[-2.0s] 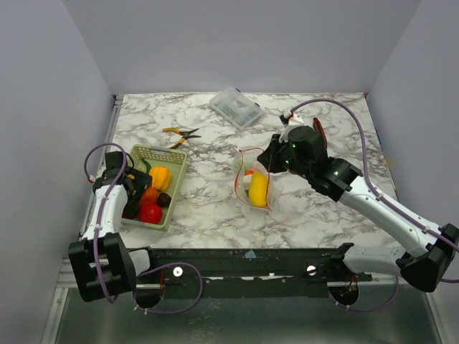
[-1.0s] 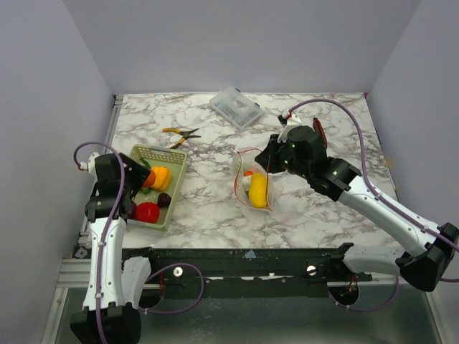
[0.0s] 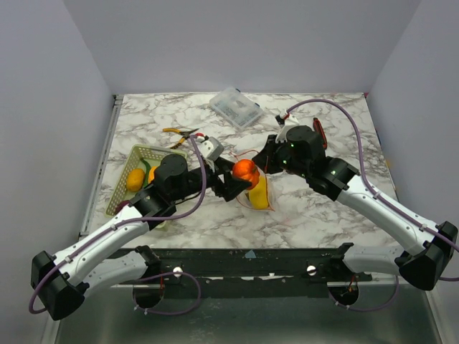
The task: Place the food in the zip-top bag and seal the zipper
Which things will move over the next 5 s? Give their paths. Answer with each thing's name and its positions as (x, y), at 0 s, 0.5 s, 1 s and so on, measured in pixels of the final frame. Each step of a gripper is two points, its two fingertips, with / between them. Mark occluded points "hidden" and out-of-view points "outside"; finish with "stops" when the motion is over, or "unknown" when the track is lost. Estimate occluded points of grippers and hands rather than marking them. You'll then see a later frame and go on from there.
clear zip-top bag with orange zipper: (254, 181) (255, 178) (255, 182) (255, 182) (253, 174) (251, 188) (241, 181) (250, 171) (258, 173) stops
small orange pumpkin: (245, 173) (237, 162) (260, 198) (252, 196) (262, 191) (250, 196) (229, 174) (244, 160) (248, 166) (251, 165) (246, 164)
yellow oblong fruit: (259, 192) (255, 188) (259, 186) (258, 186) (261, 178) (256, 192) (248, 184) (261, 177) (268, 180) stops
grey-white mushroom cluster: hidden (267, 195) (247, 186) hidden hidden (262, 206) (244, 197) (248, 186) (255, 190) stops
robot's left gripper: (238, 166)/(251, 181) (227, 157)/(247, 169) (218, 165)/(239, 174) (233, 193)/(243, 195) (251, 198)/(252, 198) (244, 200)/(244, 200) (236, 193)/(236, 193) (230, 179)/(230, 179) (214, 173)/(230, 173) (156, 171)/(182, 169) (150, 175)/(174, 173)
robot's right gripper: (253, 159)/(253, 159) (253, 159)/(253, 159) (253, 159)/(253, 159) (253, 159)/(253, 159) (265, 137)/(265, 137) (248, 151)/(248, 151) (251, 139)/(251, 139) (262, 141)/(262, 141) (264, 145)/(264, 145) stops

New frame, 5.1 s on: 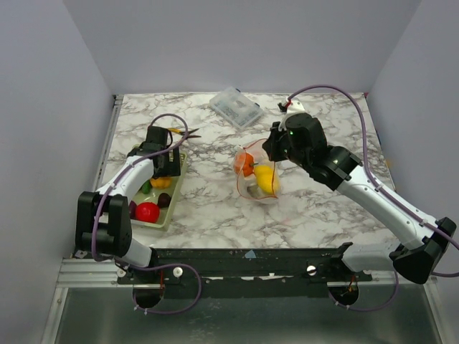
yellow bell pepper: (160, 178) (162, 176) (165, 163) (186, 154) (229, 168) (247, 178) (248, 184) stops
robot's left gripper: (150, 175)/(174, 174) (153, 176)/(171, 175) (148, 167)/(167, 165) (195, 158)/(209, 160) (241, 177)/(252, 180) (240, 177)/(254, 176) (234, 176)/(253, 175) (199, 173)/(223, 172) (144, 206)/(167, 190) (138, 218)/(156, 197) (142, 218)/(154, 203)

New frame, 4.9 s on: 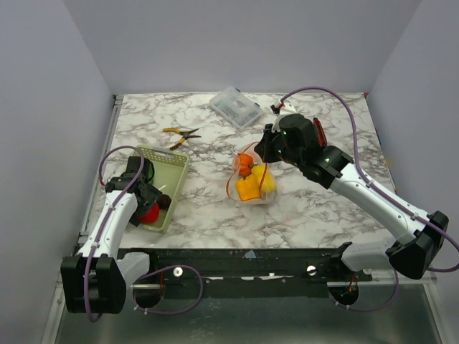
red apple: (147, 212) (147, 210) (147, 209) (147, 209) (148, 210) (147, 210) (151, 204) (191, 182) (234, 179) (245, 178) (253, 185)
robot's left gripper: (141, 220)/(154, 202) (142, 214)/(153, 199) (170, 177)/(172, 174) (143, 204)/(161, 183) (138, 220)/(156, 200) (141, 220)/(155, 204) (139, 213)/(153, 196) (171, 178)/(185, 169) (228, 176)/(238, 186) (234, 171)/(248, 176) (230, 170)/(248, 176)

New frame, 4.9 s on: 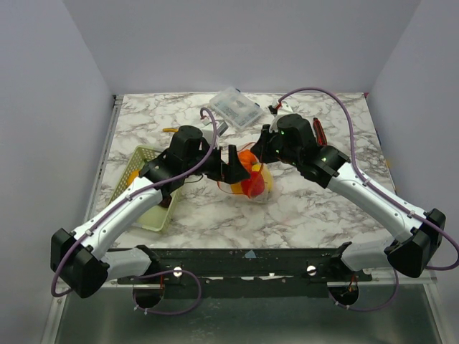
clear zip-top bag with orange zipper: (249, 176) (250, 176) (248, 175) (244, 175) (239, 179) (236, 183) (238, 190) (238, 179) (234, 183) (235, 188) (237, 192)
small orange pumpkin: (247, 161) (246, 162) (242, 164) (235, 166) (227, 168) (221, 176) (222, 186) (226, 164) (219, 169) (222, 178) (226, 182)
yellow bell pepper: (242, 185) (242, 186) (243, 185) (239, 184) (228, 188) (234, 190) (230, 204) (229, 186) (226, 191) (227, 196) (228, 199)
red apple: (252, 185) (253, 186) (252, 189) (250, 192) (247, 194) (247, 199) (251, 196) (248, 192) (245, 196) (244, 202) (245, 206)
yellow oblong fruit: (263, 178) (263, 178) (258, 179) (249, 181) (240, 183) (243, 186) (240, 193) (242, 179) (239, 185) (239, 192) (241, 195)
orange carrot: hidden hidden hidden hidden (222, 213) hidden (244, 221) (234, 208) (227, 211) (228, 219) (227, 223)
grey-white mushroom cluster: hidden hidden hidden hidden (227, 208) hidden (242, 212) (239, 204) (232, 207) (233, 214) (234, 218)
robot's left gripper: (231, 169)/(250, 175) (217, 176)/(235, 183) (229, 191)/(229, 191) (239, 179)/(240, 179) (235, 177)/(236, 177) (233, 200)/(233, 200) (236, 192)/(236, 192) (234, 180)/(234, 180) (235, 179)/(235, 179) (235, 186)/(235, 186) (236, 183)/(236, 183)
robot's right gripper: (252, 149)/(252, 149) (252, 149)/(252, 149) (252, 151)/(252, 151) (239, 161)/(239, 161) (242, 166)/(242, 166) (242, 157)/(242, 157) (233, 156)/(233, 156) (238, 155)/(238, 155) (230, 163)/(230, 163) (232, 174)/(232, 174) (227, 176)/(234, 173)

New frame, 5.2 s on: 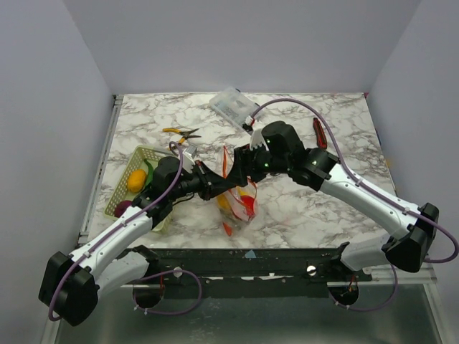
clear zip-top bag with orange zipper: (237, 193) (236, 196) (234, 200) (237, 194) (242, 188) (241, 189) (244, 187) (244, 188) stops
small orange pumpkin: (227, 183) (227, 186) (224, 188) (223, 183) (222, 182) (222, 183) (220, 186) (219, 186) (219, 186) (218, 187) (215, 189)
yellow bell pepper: (227, 200) (226, 203) (224, 200) (228, 195) (235, 195) stops
red apple: (245, 206) (243, 210) (244, 210) (250, 199) (260, 191) stops
orange carrot: (225, 224) (222, 224) (216, 221) (225, 217) (237, 215) stops
grey-white mushroom cluster: (232, 218) (229, 220) (226, 217) (230, 211) (235, 207) stops
robot's left gripper: (235, 183)/(235, 183) (234, 184)/(234, 184) (226, 184)/(230, 176) (195, 158)/(209, 165) (207, 154)/(216, 171) (215, 155)/(218, 170) (220, 163)/(220, 163) (220, 163)/(220, 163) (221, 163)/(221, 164) (221, 161)/(222, 167) (221, 159)/(222, 171)
robot's right gripper: (226, 180)/(238, 174) (219, 199)/(235, 186) (239, 188)/(239, 188) (242, 177)/(242, 177) (249, 177)/(249, 177) (248, 179)/(248, 179) (243, 187)/(248, 169) (217, 172)/(231, 154) (224, 162)/(231, 153) (226, 157)/(226, 157) (223, 162)/(223, 162)

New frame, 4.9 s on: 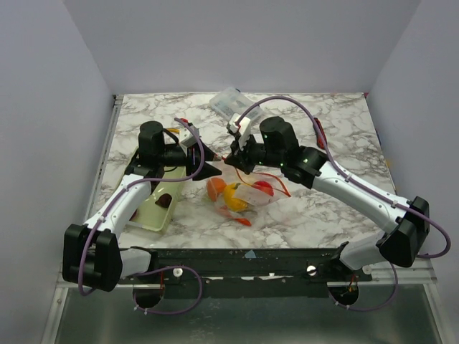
clear zip-top bag with orange zipper: (245, 191) (242, 191) (242, 191) (241, 190) (233, 183) (231, 181) (231, 180) (246, 183) (267, 187) (282, 196) (286, 192)
small orange pumpkin: (216, 188) (213, 192) (212, 193) (212, 193) (208, 180) (215, 177) (214, 174) (223, 176) (241, 176) (276, 171) (280, 171)
yellow bell pepper: (236, 197) (235, 198) (235, 198) (235, 198) (227, 188) (229, 188) (227, 185) (242, 184) (264, 185) (289, 188) (298, 185)
red apple: (262, 192) (261, 190) (260, 189) (260, 189) (252, 186) (253, 183) (252, 183) (267, 186) (287, 195) (298, 212) (299, 209)
yellow oblong fruit: hidden hidden hidden hidden (238, 181) (240, 178) (238, 177) hidden hidden hidden (287, 191)
orange carrot: (236, 217) (235, 218) (235, 219) (235, 219) (229, 209) (237, 209) (235, 206) (236, 206) (241, 205) (257, 191) (257, 191)
grey-white mushroom cluster: (237, 209) (236, 210) (236, 210) (236, 210) (227, 201) (233, 200) (232, 198) (240, 197) (252, 198) (270, 194) (272, 191)
robot's left gripper: (221, 159)/(222, 171) (222, 165)/(222, 165) (222, 165)/(222, 165) (221, 163)/(221, 164) (212, 155)/(212, 155) (205, 152)/(205, 152) (203, 151)/(204, 151) (217, 153)/(217, 153) (271, 163)/(271, 163) (306, 167)/(316, 175) (257, 142)/(275, 160)
robot's right gripper: (225, 160)/(225, 160) (221, 167)/(224, 161) (216, 164)/(220, 157) (216, 158)/(216, 158) (232, 162)/(232, 162) (257, 173)/(257, 173) (270, 183)/(270, 183) (267, 188)/(281, 180) (299, 159)/(320, 155) (310, 161)/(331, 159) (318, 158)/(341, 157)

